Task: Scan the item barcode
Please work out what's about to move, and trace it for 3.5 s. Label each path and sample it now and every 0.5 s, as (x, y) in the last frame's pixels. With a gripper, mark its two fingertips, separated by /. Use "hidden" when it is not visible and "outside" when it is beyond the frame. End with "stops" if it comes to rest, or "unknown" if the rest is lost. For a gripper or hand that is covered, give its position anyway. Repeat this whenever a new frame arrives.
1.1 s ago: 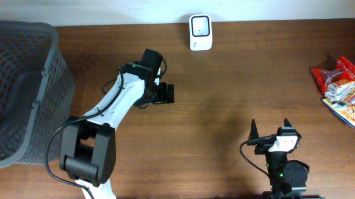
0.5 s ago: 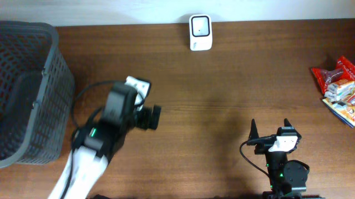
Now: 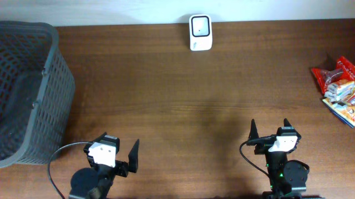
robot's left gripper: (107, 133)/(137, 140) (101, 123)/(130, 126) (91, 125)/(121, 125) (92, 125)/(122, 126) (90, 126)/(120, 125) stops

